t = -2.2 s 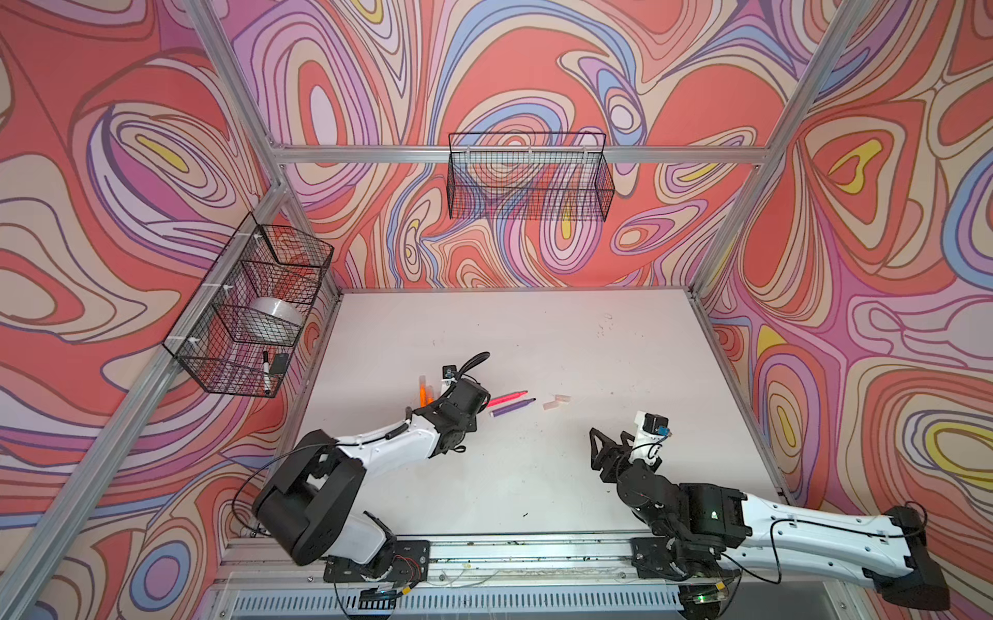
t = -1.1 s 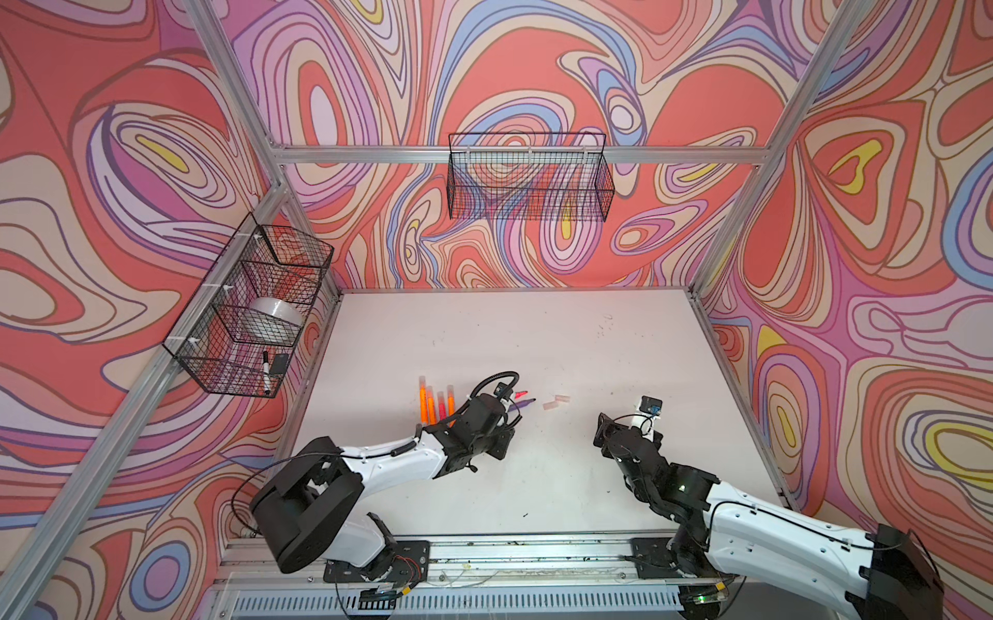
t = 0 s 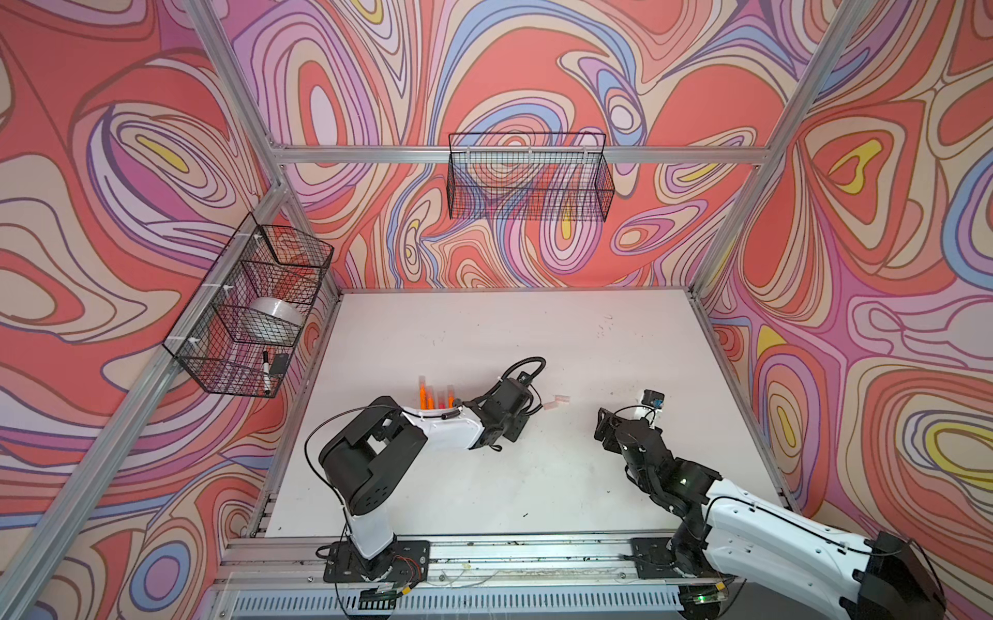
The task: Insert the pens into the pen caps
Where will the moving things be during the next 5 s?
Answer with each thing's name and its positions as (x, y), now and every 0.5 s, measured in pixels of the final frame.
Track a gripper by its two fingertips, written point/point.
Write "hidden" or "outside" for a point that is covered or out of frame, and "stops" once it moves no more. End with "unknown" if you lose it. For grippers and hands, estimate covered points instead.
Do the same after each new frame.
purple pen: hidden hidden hidden (518, 409) (523, 415) (520, 429) (514, 429) (514, 429) (509, 424) (504, 419) (481, 412)
robot's left gripper: (504, 408)/(521, 419) (509, 414)/(518, 420) (509, 419)/(516, 423) (507, 428)/(510, 429) (515, 430)/(518, 432) (515, 440)/(518, 442) (513, 435)/(515, 437) (511, 434)/(518, 439) (512, 431)/(519, 435) (510, 428)/(513, 430) (471, 422)/(476, 423)
robot's right gripper: (601, 410)/(633, 419) (600, 411)/(632, 420) (600, 410)/(632, 420) (575, 408)/(600, 413) (534, 418)/(552, 418) (518, 407)/(528, 408) (513, 410)/(521, 410) (514, 411)/(517, 412) (507, 417)/(510, 417) (504, 415)/(517, 416) (542, 412)/(562, 418)

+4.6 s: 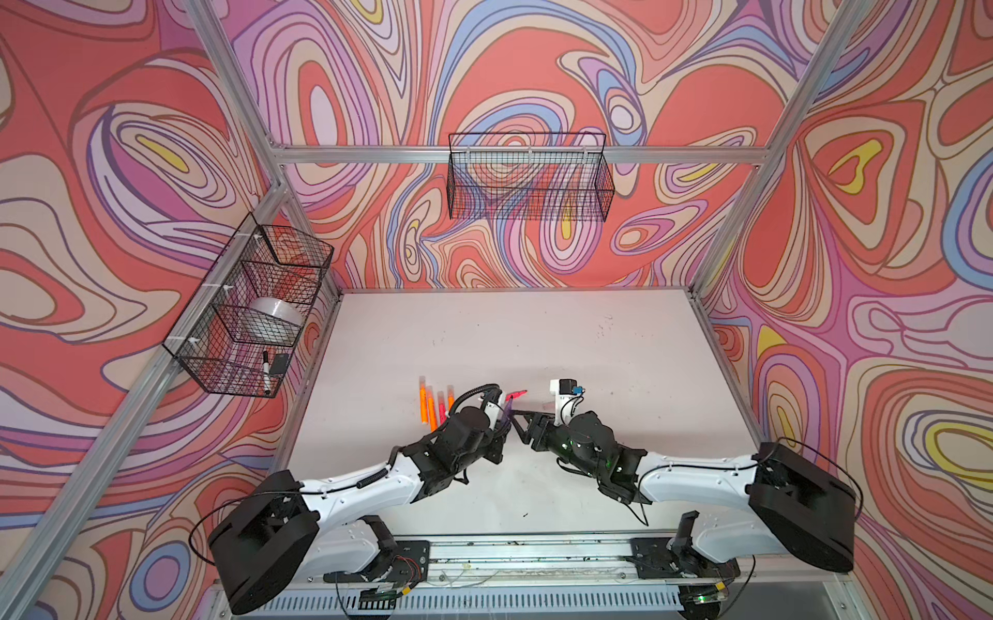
purple pen: (503, 419) (476, 411) (471, 411) (472, 413) (473, 414) (473, 414) (475, 414) (475, 414) (479, 417) (506, 430) (532, 435)
robot's left gripper: (504, 424)/(508, 426) (471, 420)/(476, 421) (472, 423)/(476, 424) (473, 425)/(477, 426) (475, 426)/(479, 427) (475, 426)/(479, 427) (475, 426)/(479, 427) (476, 427)/(480, 428) (478, 428)/(482, 429) (509, 444)/(512, 446) (538, 450)/(541, 452)
robot's right gripper: (509, 413)/(523, 414) (549, 411)/(568, 417) (547, 395)/(573, 402) (549, 398)/(575, 404) (548, 401)/(575, 406) (550, 402)/(573, 407) (556, 406)/(567, 408) (553, 407)/(561, 408) (555, 408)/(559, 409) (563, 401)/(567, 402) (553, 400)/(555, 401)

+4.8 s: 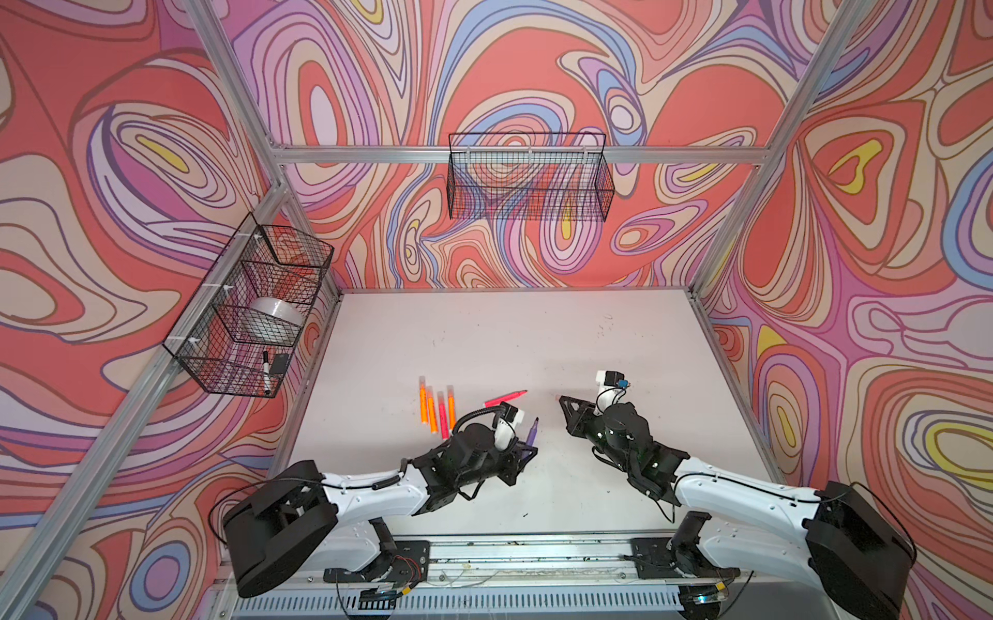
robot's right gripper: (562, 398)/(564, 399) (543, 401)/(545, 401) (544, 397)/(546, 398) (542, 396)/(545, 396) (538, 399)/(540, 400) (544, 395)/(547, 395) (542, 397)/(545, 398) (539, 399)/(541, 400) (535, 400)/(538, 400) (528, 408)/(540, 407) (543, 401)/(556, 400)

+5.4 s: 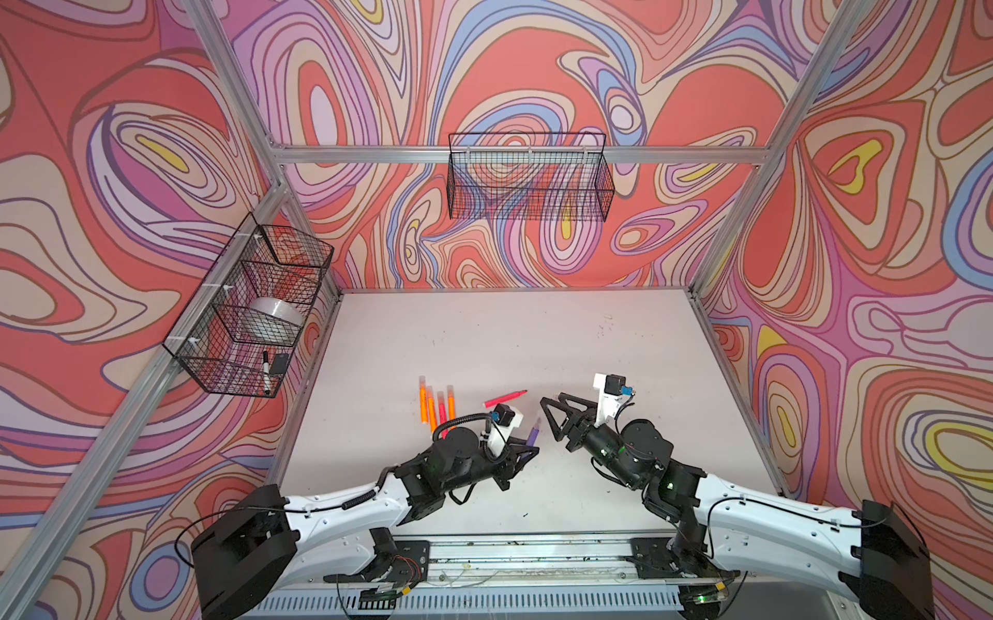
purple pen: (531, 439) (532, 442) (532, 442) (529, 439) (517, 437) (507, 435) (499, 433) (492, 435) (495, 437) hidden hidden
translucent pen cap: (537, 422) (538, 426) (538, 426) (535, 425) (524, 420) (513, 416) (504, 415) (499, 416) (503, 417) hidden hidden
robot's left gripper: (534, 447)/(537, 450) (536, 450)/(538, 454) (534, 451)/(537, 454) (530, 445)/(533, 449) (516, 436)/(519, 440) (511, 433)/(514, 436) (503, 436)/(506, 438) (491, 429)/(495, 432) (486, 408)/(490, 409) (469, 431)/(473, 431) (478, 415)/(482, 415)
robot's right gripper: (542, 400)/(558, 395) (530, 401)/(539, 397) (529, 402)/(531, 402) (528, 402)/(530, 401) (519, 399)/(522, 399) (511, 396)/(514, 396) (503, 397)/(505, 397) (497, 396)/(500, 397) (510, 425)/(525, 426) (556, 418)/(583, 420) (607, 391)/(640, 401)

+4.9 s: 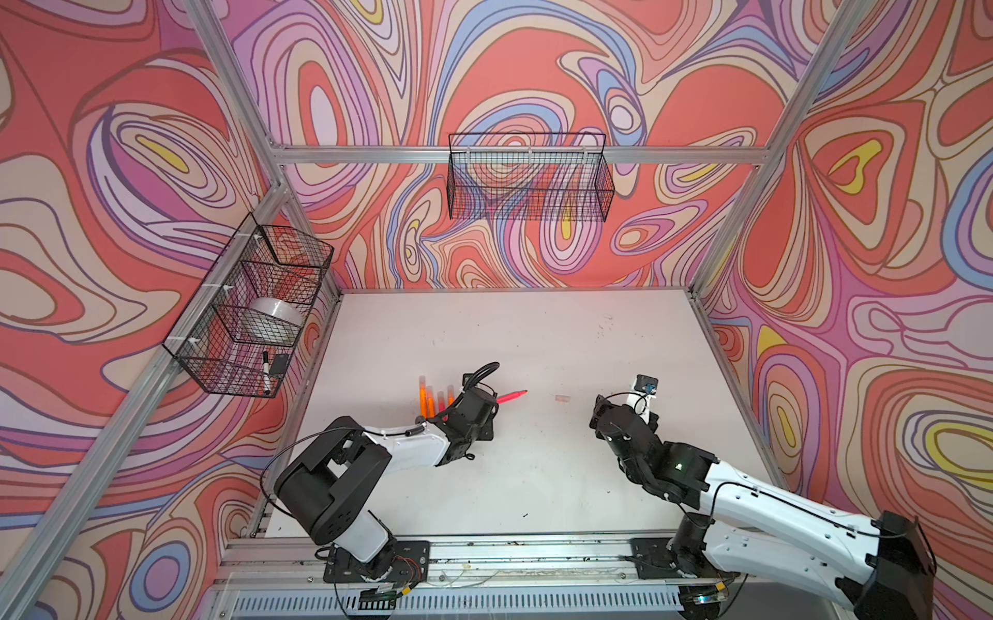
robot's left gripper: (478, 417)/(482, 417) (465, 414)/(469, 414) (458, 412)/(462, 412) (458, 405)/(469, 406) (474, 395)/(490, 400) (493, 392)/(510, 400) (498, 398)/(513, 405) (502, 402)/(510, 406) (504, 404)/(507, 405) (499, 409)/(502, 410) (522, 420)/(525, 422)
robot's right gripper: (599, 397)/(631, 405) (622, 382)/(653, 392) (628, 373)/(658, 385) (627, 374)/(657, 385) (626, 375)/(656, 386) (626, 376)/(655, 387) (625, 377)/(654, 388) (625, 377)/(654, 388) (625, 377)/(654, 388) (623, 375)/(648, 386) (549, 402)/(564, 403)

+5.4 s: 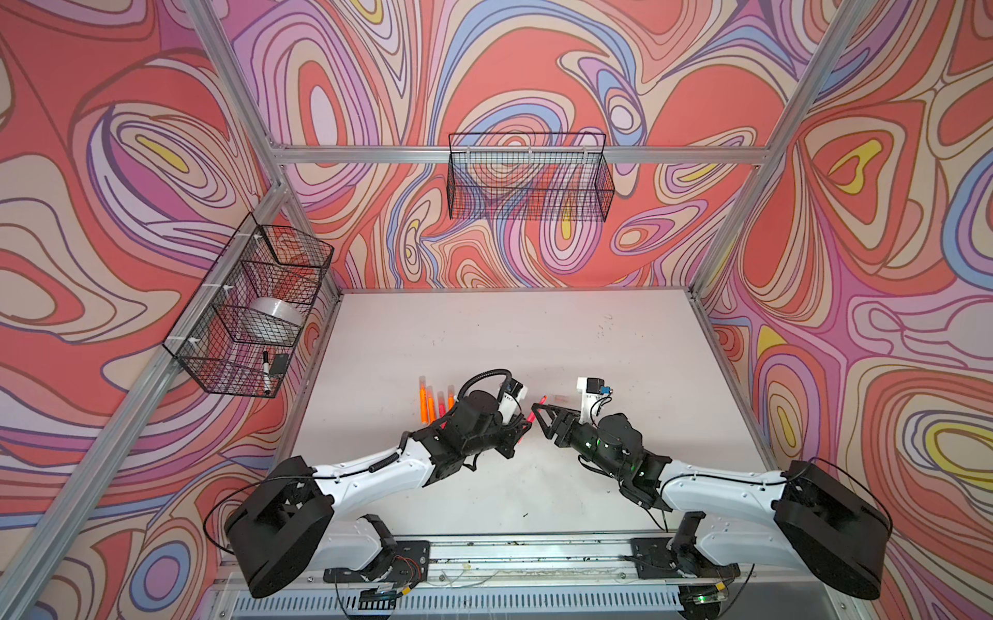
pink pen: (532, 415) (535, 415) (535, 415) (534, 415) (527, 413) (508, 408) (464, 404) (475, 409) (494, 407) stops
robot's left gripper: (527, 423)/(530, 425) (530, 423)/(532, 426) (531, 424)/(534, 427) (528, 422)/(535, 428) (528, 424)/(531, 426) (510, 416)/(515, 418) (460, 415)/(465, 416) (480, 411)/(484, 412) (497, 416)/(501, 418) stops
robot's right gripper: (533, 406)/(546, 407) (530, 407)/(539, 409) (530, 404)/(534, 405) (525, 406)/(527, 407) (518, 405)/(520, 406) (521, 405)/(537, 407) (557, 401)/(581, 410) (549, 400)/(572, 409) (544, 393)/(565, 402) (536, 383)/(554, 390) (546, 388)/(563, 390)

